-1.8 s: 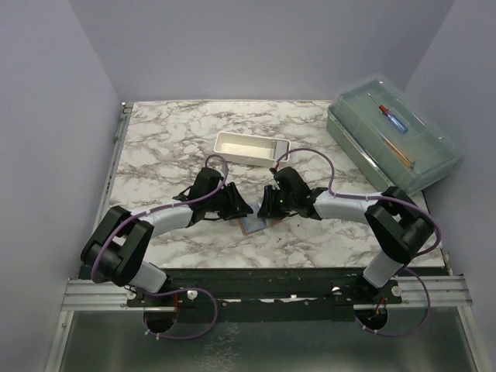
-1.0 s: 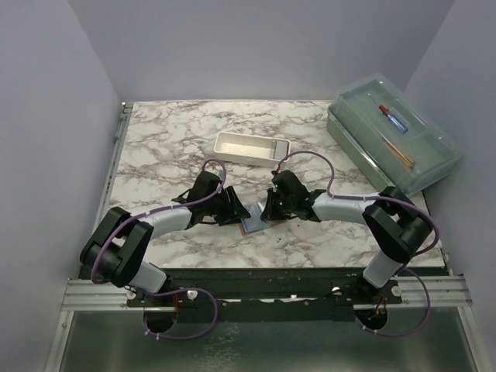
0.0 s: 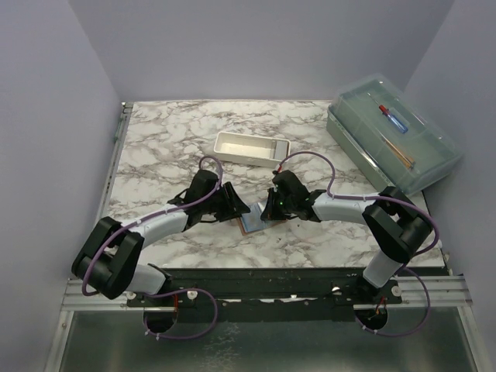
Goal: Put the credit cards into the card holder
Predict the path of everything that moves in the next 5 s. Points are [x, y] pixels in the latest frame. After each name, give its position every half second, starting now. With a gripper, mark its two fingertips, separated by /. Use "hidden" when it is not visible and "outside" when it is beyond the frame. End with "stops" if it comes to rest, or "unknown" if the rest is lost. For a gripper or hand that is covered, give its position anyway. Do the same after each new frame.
light grey credit card: [253, 216] [253, 216] [253, 216] [253, 216] [255, 216] [257, 216] [260, 215] [259, 214] [259, 214] [259, 214] [265, 211]
robot's left gripper: [242, 214]/[249, 210] [244, 218]/[250, 215] [245, 218]/[250, 215] [244, 219]/[250, 216] [246, 219]/[247, 219] [251, 213]/[251, 213] [259, 208]/[260, 208] [252, 218]/[257, 216] [250, 218]/[256, 215] [250, 218]/[258, 215] [261, 212]/[264, 211]

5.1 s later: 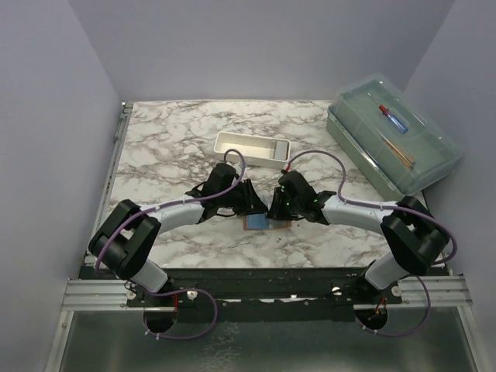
light grey credit card: [266, 211] [272, 212] [276, 214] [276, 213] [276, 213] [276, 213] [276, 214] [274, 215] stops
robot's left gripper: [264, 211]/[268, 209] [267, 212]/[271, 211] [266, 213]/[270, 211] [267, 213]/[270, 212] [267, 213]/[270, 212] [258, 215]/[268, 212] [254, 217]/[267, 212] [256, 216]/[264, 214] [254, 215]/[261, 214] [251, 219]/[253, 219] [248, 221]/[250, 221]
robot's right gripper: [268, 215]/[272, 216] [271, 215]/[276, 216] [274, 204]/[282, 207] [267, 194]/[274, 196] [269, 196]/[271, 197] [270, 197]/[271, 197] [270, 197]/[271, 197] [278, 203]/[283, 204] [268, 201]/[276, 200] [270, 218]/[274, 218] [274, 217]/[278, 217]

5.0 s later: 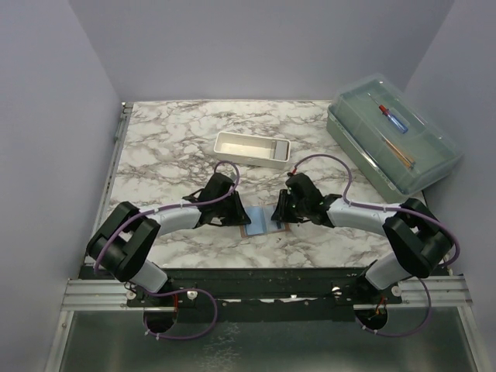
robot's left gripper: [248, 221]/[250, 221] [248, 221]/[250, 221] [248, 221]/[250, 221] [249, 220]/[250, 220] [249, 220]/[251, 219] [248, 220]/[254, 218] [245, 223]/[250, 222] [248, 211]/[254, 209] [266, 217]/[266, 217] [264, 220]/[264, 220] [264, 221]/[264, 221]
robot's right gripper: [273, 217]/[278, 218] [278, 216]/[288, 216] [264, 210]/[286, 209] [272, 215]/[288, 214] [267, 206]/[289, 205] [267, 172]/[286, 174] [271, 195]/[282, 196] [277, 212]/[285, 213] [278, 214]/[286, 215] stops

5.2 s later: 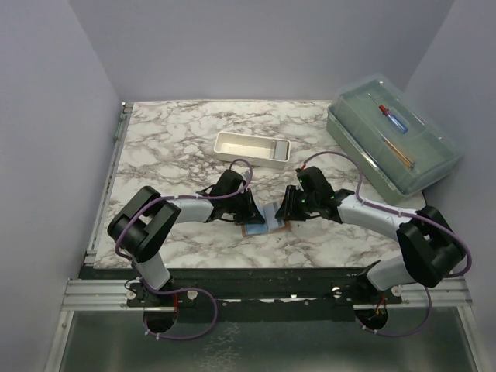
robot's left gripper: [264, 221]/[264, 221] [264, 221]/[264, 221] [264, 221]/[264, 221] [261, 218]/[269, 215] [253, 216]/[263, 213] stops
robot's right gripper: [276, 216]/[282, 217] [275, 215]/[280, 216] [273, 213]/[279, 215] [271, 156]/[290, 160] [273, 145]/[293, 145] [276, 151]/[294, 149] [279, 154]/[294, 152] [281, 152]/[297, 149] [286, 151]/[294, 149] stops

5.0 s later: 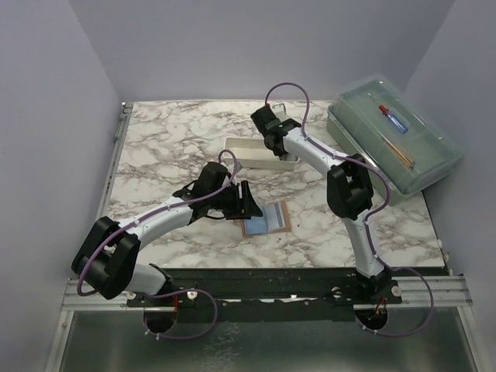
robot's right gripper: [287, 150]/[294, 149] [288, 150]/[291, 149] [287, 149]/[288, 149] [280, 147]/[280, 147] [277, 148]/[286, 147] [279, 152]/[293, 149] [285, 151]/[296, 148] [287, 150]/[292, 149] [289, 149]/[290, 149] [287, 149]/[287, 149] [291, 144]/[291, 144]

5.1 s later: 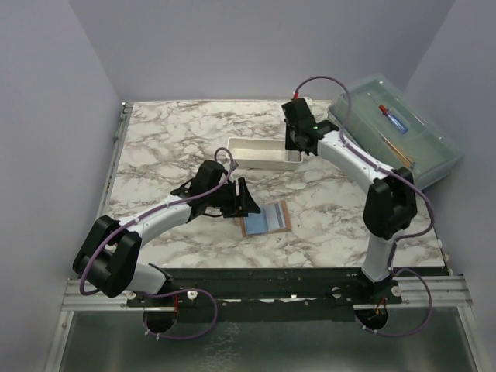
black credit card: [288, 142] [296, 157] [287, 188] [287, 190] [287, 193] [279, 202] [258, 217] [260, 222] stops
robot's left gripper: [248, 214]/[260, 210] [246, 197]/[255, 191] [256, 191]/[259, 183] [273, 198]/[273, 192] [278, 196]/[278, 192] [276, 197]/[276, 197] [251, 219]/[251, 219] [258, 220]/[258, 220] stops
robot's right gripper: [293, 144]/[293, 144] [301, 157]/[301, 157] [294, 185]/[294, 185] [294, 187]/[294, 187] [294, 191]/[294, 191] [292, 194]/[292, 196] [282, 210]/[283, 211] stops

